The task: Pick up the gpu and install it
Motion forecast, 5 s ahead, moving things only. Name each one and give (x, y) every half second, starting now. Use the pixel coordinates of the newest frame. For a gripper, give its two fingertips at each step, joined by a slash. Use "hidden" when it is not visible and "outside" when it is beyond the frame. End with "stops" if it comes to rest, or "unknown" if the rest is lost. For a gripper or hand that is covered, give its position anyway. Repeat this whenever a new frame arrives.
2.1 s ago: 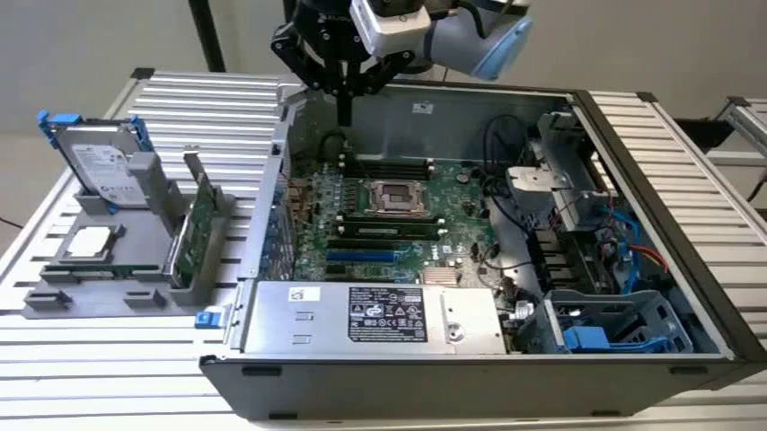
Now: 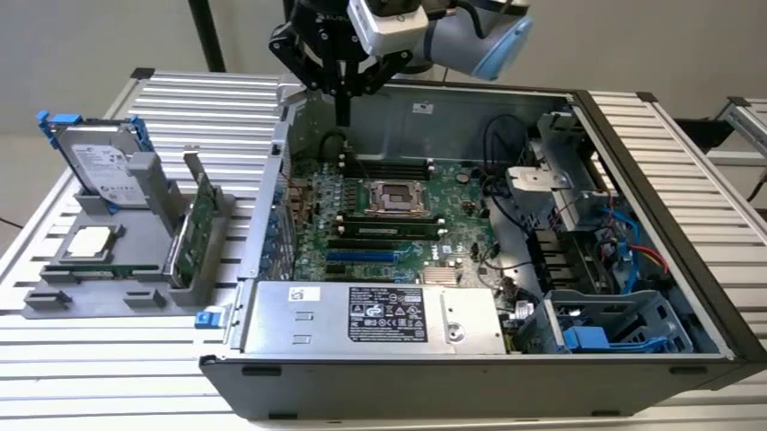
gripper: (345, 122)/(345, 122) (339, 122)/(339, 122) (334, 122)/(334, 122) (332, 122)/(332, 122) (331, 122)/(331, 122) (328, 122)/(328, 122) (324, 121)/(324, 121) (319, 121)/(319, 121) (314, 121)/(314, 121) (309, 121)/(309, 121) (304, 121)/(304, 121)

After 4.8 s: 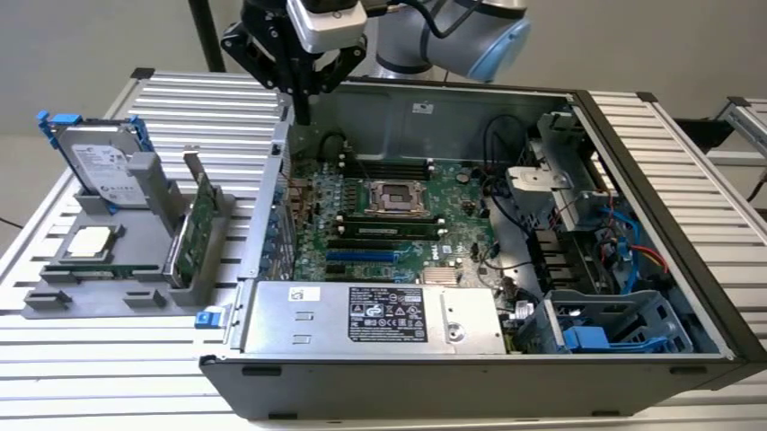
gripper: (306, 121)/(306, 121) (301, 121)/(301, 121) (296, 121)/(296, 121) (291, 121)/(291, 121) (286, 121)/(286, 121) (281, 120)/(281, 120) (275, 120)/(275, 120) (270, 120)/(270, 120) (265, 120)/(265, 120) (260, 120)/(260, 120) (255, 120)/(255, 120)

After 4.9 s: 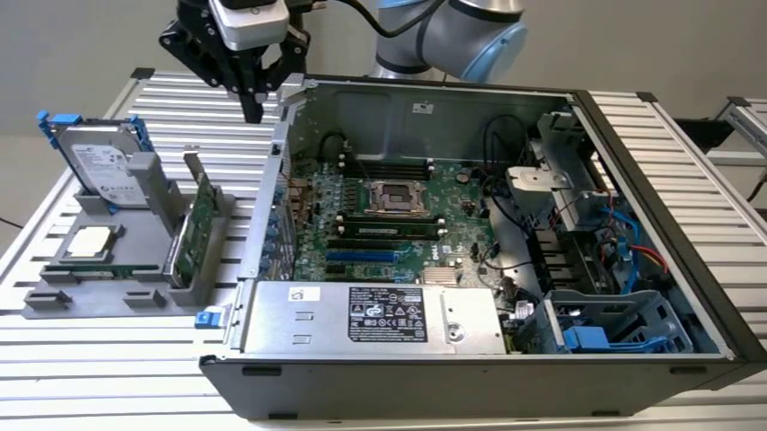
gripper: (255, 120)/(255, 120) (251, 120)/(251, 120) (246, 120)/(246, 120) (241, 119)/(241, 119) (236, 119)/(236, 119) (230, 119)/(230, 119) (224, 119)/(224, 119) (218, 119)/(218, 119) (212, 119)/(212, 119) (207, 120)/(207, 120) (203, 120)/(203, 120)

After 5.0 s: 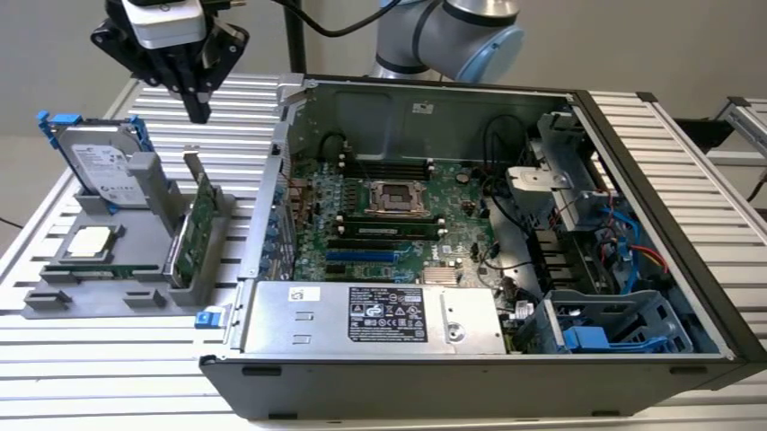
gripper: (203, 120)/(203, 120) (198, 120)/(198, 120) (194, 120)/(194, 120) (190, 120)/(190, 120) (185, 120)/(185, 120) (181, 120)/(181, 120) (177, 119)/(177, 119) (173, 119)/(173, 119) (168, 119)/(168, 119) (163, 119)/(163, 119) (159, 119)/(159, 119)

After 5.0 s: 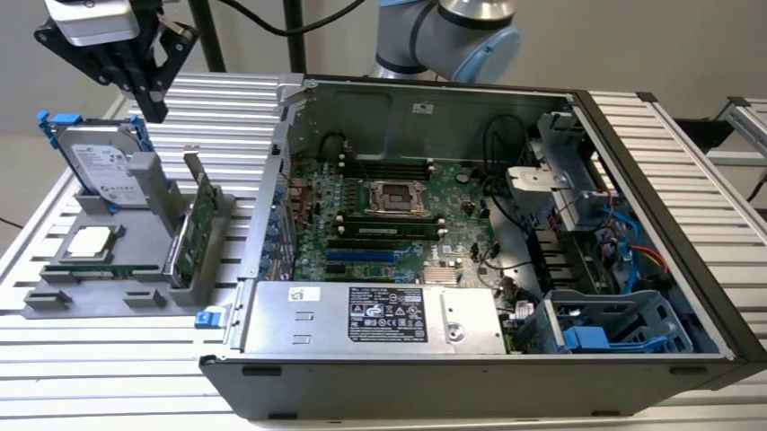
gripper: (159, 119)/(159, 119) (153, 119)/(153, 119) (148, 119)/(148, 119) (147, 120)/(147, 120) (146, 122)/(146, 122) (145, 125)/(145, 125) (143, 129)/(143, 129) (141, 132)/(141, 132) (140, 135)/(140, 135) (138, 139)/(138, 139) (136, 143)/(136, 143)

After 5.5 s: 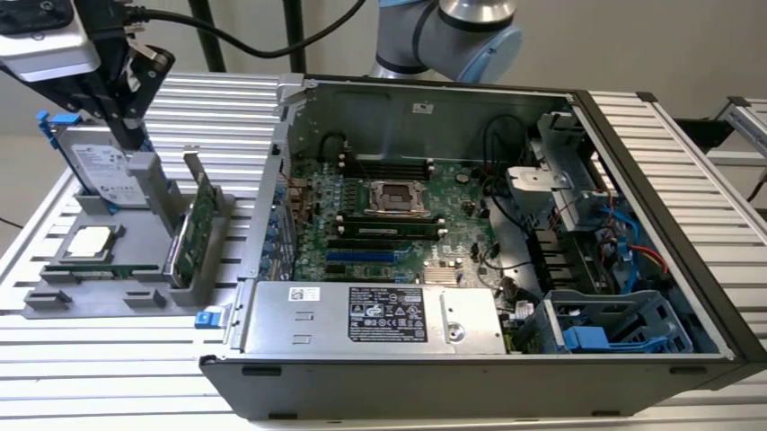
gripper: (135, 146)/(135, 146) (134, 148)/(134, 148) (133, 151)/(133, 151) (133, 151)/(133, 151) (133, 151)/(133, 151) (133, 151)/(133, 151) (133, 151)/(133, 151) (174, 143)/(78, 138) stops

